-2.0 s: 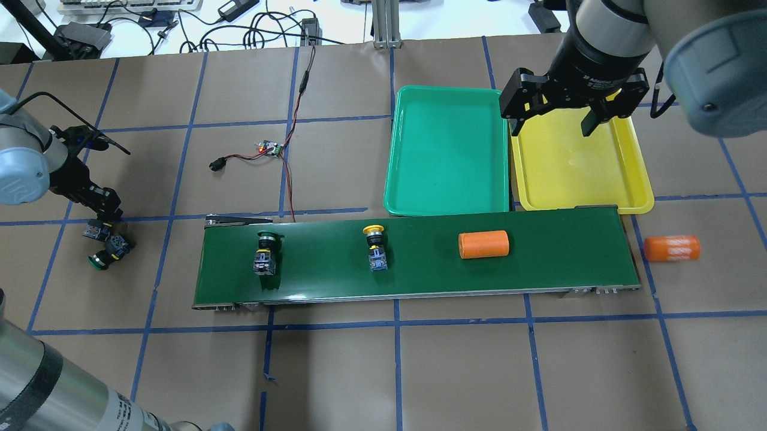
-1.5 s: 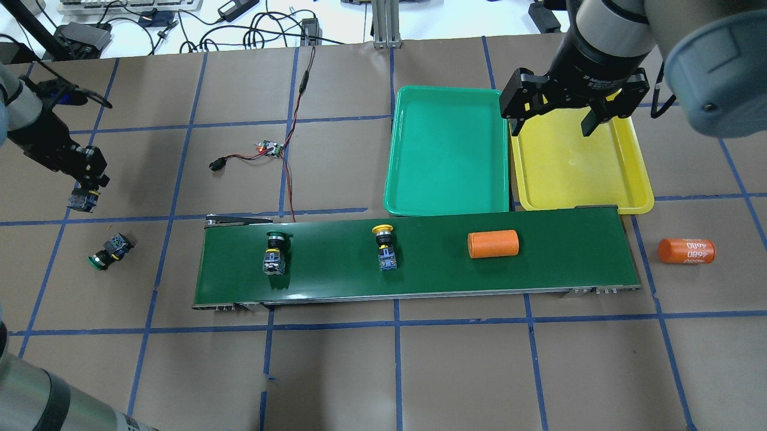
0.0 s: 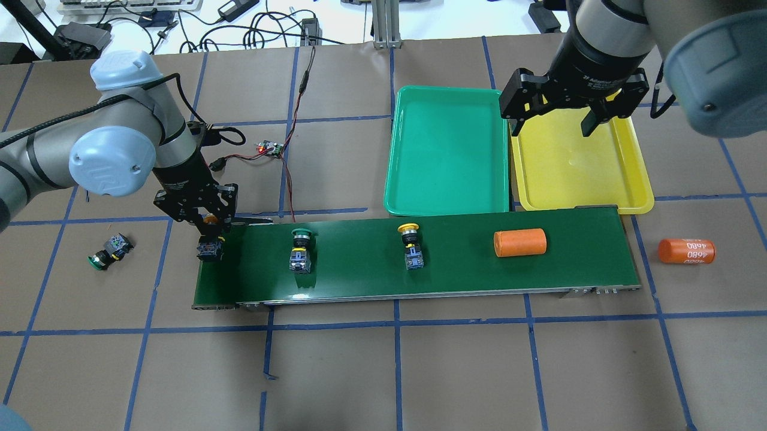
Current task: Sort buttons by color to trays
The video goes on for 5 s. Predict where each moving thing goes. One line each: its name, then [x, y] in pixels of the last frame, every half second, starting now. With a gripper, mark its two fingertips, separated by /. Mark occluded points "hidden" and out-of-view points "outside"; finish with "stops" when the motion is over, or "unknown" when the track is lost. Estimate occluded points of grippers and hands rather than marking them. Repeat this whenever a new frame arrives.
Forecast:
yellow push button: [411, 245] [420, 245] [429, 245] [438, 244] [444, 244] [456, 243] [465, 243] [473, 243] [480, 243] [485, 243] [491, 242]
green push button: [301, 250] [310, 250] [318, 250] [328, 249] [334, 249] [344, 248] [354, 248] [361, 247] [369, 247] [378, 246] [387, 246]
yellow push button: [211, 238] [222, 247] [231, 250] [241, 250] [247, 250] [258, 250] [266, 250] [274, 250] [281, 249] [291, 248] [300, 248]
plain orange cylinder: [520, 243] [529, 242] [538, 242] [547, 241] [553, 241] [565, 240] [574, 239] [582, 239] [590, 239] hidden hidden
robot's left gripper: [207, 233]/[228, 231] [215, 245]/[236, 243] [193, 219]/[239, 212] [117, 181]/[164, 182] [100, 210]/[137, 219] [113, 236]/[146, 249] [115, 230]/[145, 247] [114, 225]/[143, 244] [117, 228]/[138, 243] [115, 226]/[122, 231] [115, 221]/[115, 221]
robot's right gripper: [516, 130]/[581, 130] [516, 130]/[581, 130] [516, 129]/[581, 130] [517, 129]/[582, 130] [517, 129]/[582, 130] [517, 129]/[582, 130] [515, 131]/[580, 131] [495, 163]/[554, 166] [464, 231]/[515, 232] [467, 246]/[515, 245] [481, 250]/[506, 249]

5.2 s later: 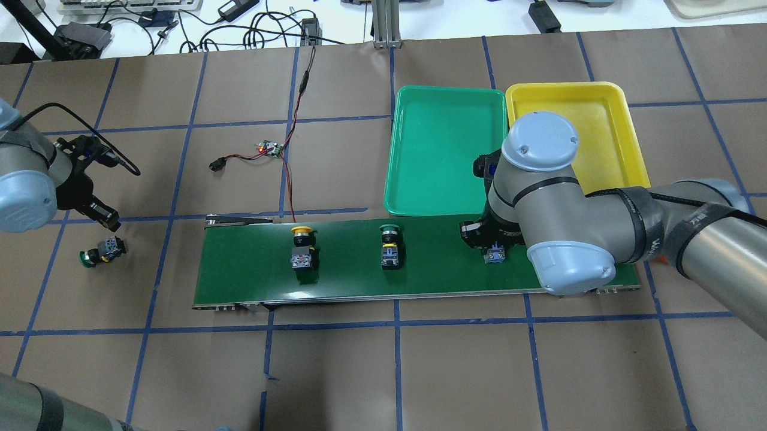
yellow push button: [493, 242] [506, 210] [562, 142] [608, 143] [610, 157] [610, 158] [610, 158] hidden [610, 158] [610, 158] hidden
green push button: [391, 245] [397, 245] [408, 245] [416, 244] [422, 244] [434, 243] [439, 243] [451, 243] [462, 243] [465, 241] [454, 171]
yellow push button: [303, 248] [309, 248] [320, 247] [328, 247] [335, 247] [346, 246] [350, 245] [361, 244] [373, 244] [381, 244] [392, 243]
green push button: [103, 251] [103, 253] [103, 254] [104, 253] [94, 238] [137, 198] [158, 192] [198, 231] [205, 244] [210, 247] [225, 247]
plain orange cylinder: hidden [619, 234] [634, 228] [668, 235] [669, 237] [671, 243] [671, 245] [671, 248] hidden hidden [671, 248]
orange cylinder with white print: [687, 250] [687, 250] [688, 251] [701, 263] [709, 281] [714, 290] [713, 287] [708, 278] hidden hidden [707, 278]
robot's left gripper: [112, 225]/[115, 227] [94, 240]/[115, 255] [100, 248]/[126, 266] [108, 249]/[120, 257] [100, 226]/[115, 232] [136, 190]/[156, 192] [179, 201]/[200, 198] [200, 235]/[221, 230] [204, 244]/[224, 237] [206, 247]/[231, 239] [186, 217]/[232, 203]
robot's right gripper: [485, 248]/[503, 247] [499, 193]/[517, 193] [556, 146]/[573, 146] [602, 148]/[618, 147] [598, 147]/[634, 146] [565, 151]/[611, 146] [486, 187]/[536, 184] [446, 234]/[496, 232] [446, 250]/[490, 248] [457, 243]/[474, 242] [448, 177]/[465, 176]

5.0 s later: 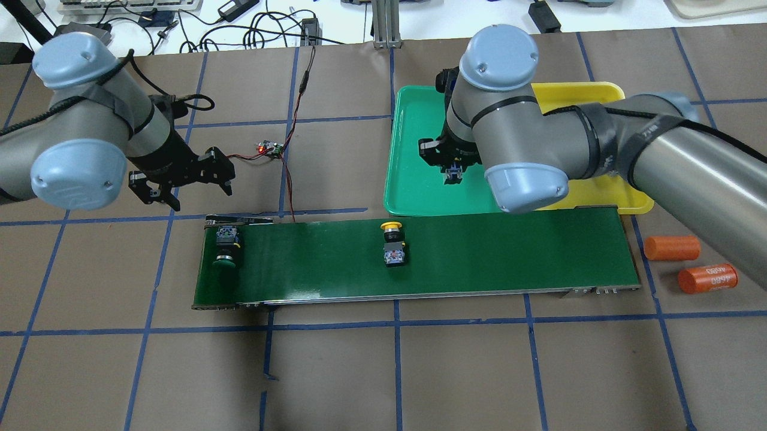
green push button: [453, 165] [443, 145] [434, 164] hidden hidden hidden [434, 164] stops
yellow push button: [393, 243] [403, 243] [412, 242] [421, 242] [437, 222] [456, 194] [475, 169] [531, 150] [573, 142] [569, 152] [567, 158]
green push button: [226, 247] [237, 247] [246, 246] [255, 245] [264, 245] [273, 245] [280, 245] [289, 245] [299, 244] [309, 243] [317, 243]
robot's left gripper: [183, 211]/[230, 196] [149, 128]/[205, 117] [174, 123]/[234, 118] [181, 133]/[241, 129] stops
robot's right gripper: [446, 170]/[463, 170] [437, 135]/[461, 135] [426, 140]/[472, 140] [414, 196]/[462, 194] [412, 239]/[456, 235] [427, 224]/[448, 222] [480, 153]/[501, 153] [553, 126]/[573, 125] [567, 143]/[586, 143] [560, 136]/[603, 134] [527, 155]/[575, 152]

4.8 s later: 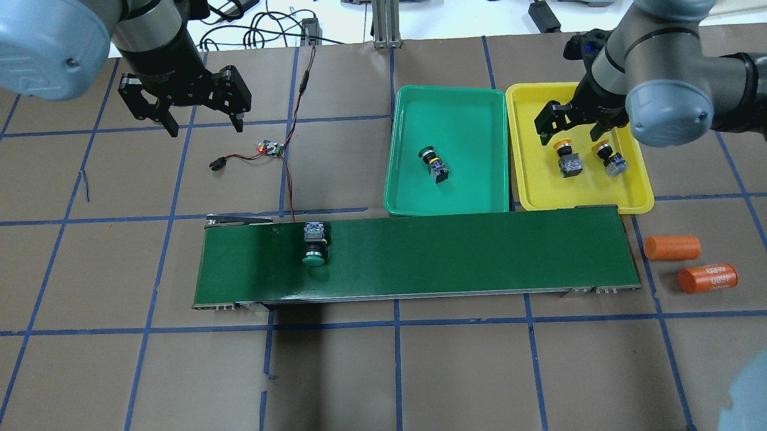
green push button: [314, 243] [323, 243] [333, 243] [342, 242] [350, 242] [358, 242] [367, 242] [376, 241] [382, 241] [393, 239] [400, 239]
robot's right gripper: [548, 139]/[594, 136] [510, 191]/[558, 186] [508, 198]/[558, 193] [519, 162]/[575, 157] [520, 160]/[577, 155] [519, 162]/[575, 157] [516, 167]/[571, 162] [516, 168]/[569, 164] [506, 182]/[559, 179] [457, 202]/[511, 200] [426, 222]/[477, 219]

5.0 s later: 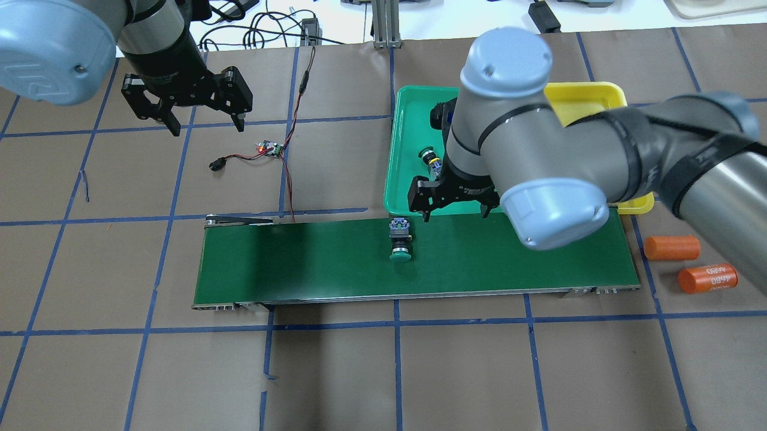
green push button: [400, 239] [411, 239] [422, 238] [431, 238] [447, 226] [471, 178] [501, 138] [483, 145] [472, 150] stops
robot's left gripper: [182, 132]/[240, 128] [182, 132]/[240, 128] [181, 132]/[239, 127] [181, 133]/[239, 128] [181, 133]/[239, 128] [181, 133]/[239, 128] [181, 133]/[239, 129] [181, 134]/[239, 130] [182, 143]/[239, 139] [165, 138]/[225, 138] [167, 135]/[226, 133]
robot's right gripper: [425, 224]/[476, 221] [415, 243]/[464, 240] [412, 241]/[460, 239] [414, 240]/[457, 237] [440, 229]/[460, 226] [464, 178]/[485, 176] [493, 139]/[512, 136] [480, 136]/[501, 134] [482, 123]/[529, 117] [512, 130]/[573, 122] [518, 145]/[582, 137]

